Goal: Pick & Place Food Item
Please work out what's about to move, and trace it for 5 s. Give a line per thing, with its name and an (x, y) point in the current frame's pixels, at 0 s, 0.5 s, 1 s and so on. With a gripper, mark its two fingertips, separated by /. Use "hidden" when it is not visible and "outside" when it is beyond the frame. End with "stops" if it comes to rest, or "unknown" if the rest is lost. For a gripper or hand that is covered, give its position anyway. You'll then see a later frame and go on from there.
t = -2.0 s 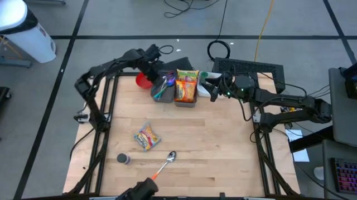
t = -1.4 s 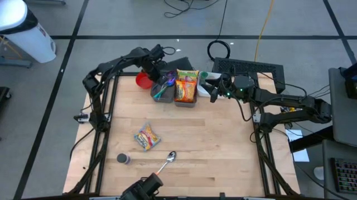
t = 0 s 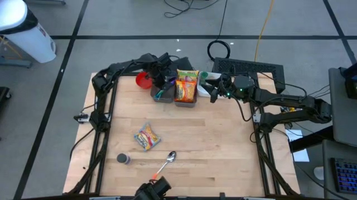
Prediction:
robot's left gripper: (162, 90)/(162, 90) (162, 91)/(162, 91) (162, 92)/(163, 92) (162, 91)/(164, 92) (163, 91)/(167, 92) (159, 78)/(162, 80) (135, 94)/(136, 99) (131, 120)/(132, 123) (142, 136)/(142, 139) (144, 130)/(145, 133) (140, 124)/(143, 126)
robot's right gripper: (202, 84)/(205, 81) (202, 84)/(205, 81) (202, 85)/(205, 81) (201, 86)/(205, 82) (202, 86)/(205, 82) (202, 86)/(205, 82) (201, 86)/(205, 83) (192, 101)/(193, 99) (186, 113)/(187, 111) (186, 110)/(187, 108) (186, 110)/(187, 108)

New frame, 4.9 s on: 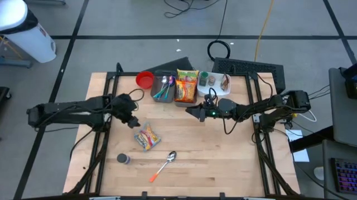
blue snack packet: (147, 137) (147, 137) (147, 137) (147, 137) (149, 132) (152, 122) (155, 124) (160, 112) (170, 111) (177, 112) (178, 112)
robot's left gripper: (138, 124)/(140, 126) (143, 125)/(146, 128) (145, 124)/(148, 127) (147, 126)/(148, 128) (149, 127)/(149, 127) (153, 118)/(153, 118) (155, 117)/(155, 117) (160, 106)/(160, 106) (170, 107)/(170, 107) (177, 106)/(177, 106) (177, 106)/(177, 106)
robot's right gripper: (186, 110)/(187, 108) (186, 110)/(187, 109) (186, 110)/(187, 108) (186, 110)/(187, 108) (186, 110)/(187, 108) (185, 111)/(187, 108) (182, 109)/(184, 104) (180, 103)/(182, 97) (178, 106)/(181, 100) (178, 107)/(180, 101) (178, 107)/(179, 103)

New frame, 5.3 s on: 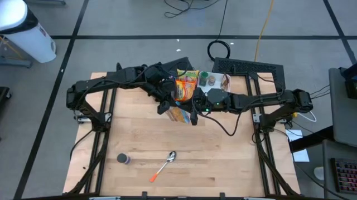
robot's left gripper: (177, 105)/(177, 105) (177, 105)/(177, 105) (179, 104)/(179, 106) (176, 95)/(176, 100) (165, 79)/(165, 85) (175, 84)/(174, 91) (180, 91)/(179, 97) (180, 91)/(178, 97) (178, 95)/(175, 100) (177, 98)/(174, 104) (177, 99)/(174, 105)

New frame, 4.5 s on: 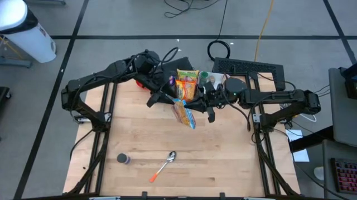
blue snack packet: (184, 113) (184, 112) (184, 111) (182, 107) (179, 99) (182, 95) (184, 91) (185, 91) (185, 93) (185, 95) (185, 96)
robot's left gripper: (177, 98)/(174, 104) (177, 99)/(174, 105) (177, 101)/(176, 102) (177, 100)/(177, 100) (176, 93)/(176, 93) (178, 84)/(178, 85) (184, 80)/(184, 80) (187, 82)/(187, 82) (185, 85)/(185, 85) (184, 93)/(184, 93) (184, 95)/(184, 95)
robot's right gripper: (185, 105)/(185, 105) (185, 105)/(185, 105) (185, 105)/(185, 105) (185, 105)/(185, 105) (185, 98)/(184, 93) (197, 86)/(200, 80) (207, 87)/(211, 82) (213, 90)/(216, 85) stops

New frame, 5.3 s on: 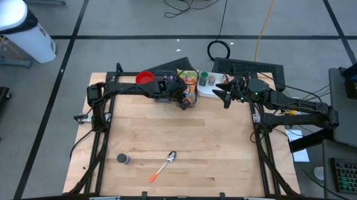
robot's left gripper: (186, 96)/(186, 96) (187, 95)/(188, 96) (184, 79)/(187, 84) (159, 77)/(161, 84) (152, 108)/(151, 115) (164, 132)/(163, 139) (166, 156)/(167, 162) (165, 165)/(168, 171) (166, 159)/(169, 166) (171, 146)/(173, 152) (171, 146)/(171, 152)
robot's right gripper: (213, 90)/(216, 85) (213, 90)/(216, 85) (213, 90)/(216, 85) (212, 90)/(215, 86) (201, 104)/(201, 102) (195, 132)/(194, 126) (193, 158)/(194, 153) (182, 163)/(185, 157) (179, 159)/(182, 154) (192, 159)/(194, 153) (201, 146)/(203, 141)

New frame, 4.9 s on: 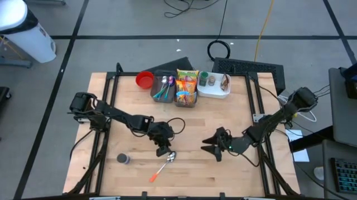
spoon with orange handle: (164, 166) (164, 166) (164, 166) (170, 160) (177, 154) (183, 147) (187, 142) (188, 141) (189, 140) (191, 139) (193, 137)
robot's left gripper: (171, 146)/(172, 152) (173, 151)/(174, 156) (173, 154)/(173, 158) (177, 151)/(177, 151) (185, 129)/(185, 129) (193, 125)/(193, 125) (192, 127)/(192, 127) (193, 124)/(194, 124) (195, 122)/(195, 122) (196, 122)/(196, 123) (196, 119)/(197, 123)
robot's right gripper: (201, 147)/(202, 142) (200, 144)/(202, 138) (200, 144)/(202, 139) (200, 144)/(202, 139) (198, 134)/(200, 130) (196, 128)/(197, 123) (196, 123)/(198, 119) (196, 125)/(197, 121) (196, 125)/(196, 122) stops

